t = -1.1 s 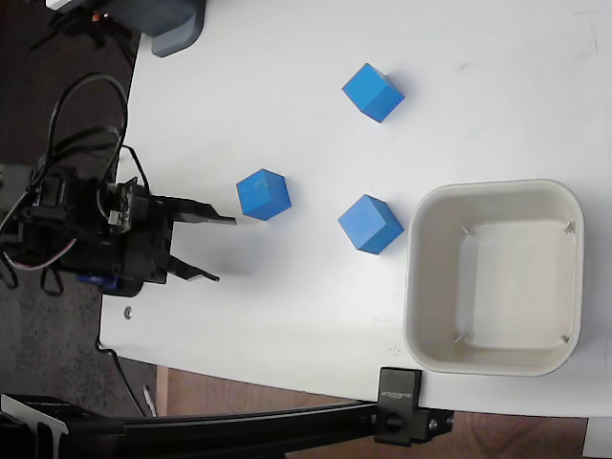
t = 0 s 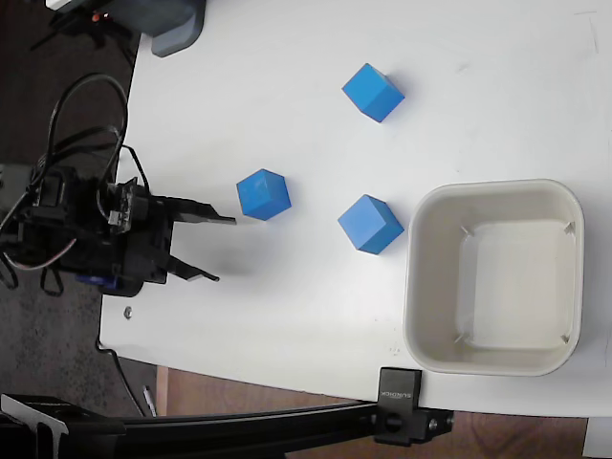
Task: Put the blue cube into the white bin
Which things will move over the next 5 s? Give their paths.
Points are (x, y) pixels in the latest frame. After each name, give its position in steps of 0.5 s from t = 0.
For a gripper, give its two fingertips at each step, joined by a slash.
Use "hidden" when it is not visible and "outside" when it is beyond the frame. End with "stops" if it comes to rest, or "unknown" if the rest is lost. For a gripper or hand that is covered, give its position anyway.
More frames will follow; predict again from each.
blue cube: (264, 194) (264, 194) (264, 194) (264, 194) (264, 194) (264, 194) (264, 194) (264, 194) (263, 194) (338, 213) (432, 237)
black robot gripper: (235, 221)/(219, 279) (233, 217)/(218, 276) (220, 198)/(210, 262) (213, 162)/(216, 217) (231, 155)/(238, 208) (243, 157)/(252, 208) (252, 162)/(261, 212) (265, 167)/(273, 218) (260, 172)/(275, 212) (319, 185)/(330, 237) (395, 199)/(399, 269)

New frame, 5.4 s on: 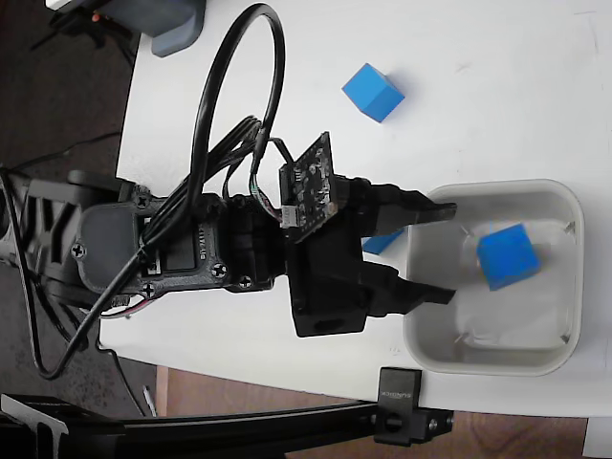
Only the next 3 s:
blue cube: (508, 256) (526, 271) stops
black robot gripper: (455, 210)/(454, 296) (341, 188)/(340, 263) (244, 194)/(237, 258) (227, 212)/(213, 274) (229, 216)/(215, 277) (232, 220)/(216, 279) (233, 222)/(217, 281)

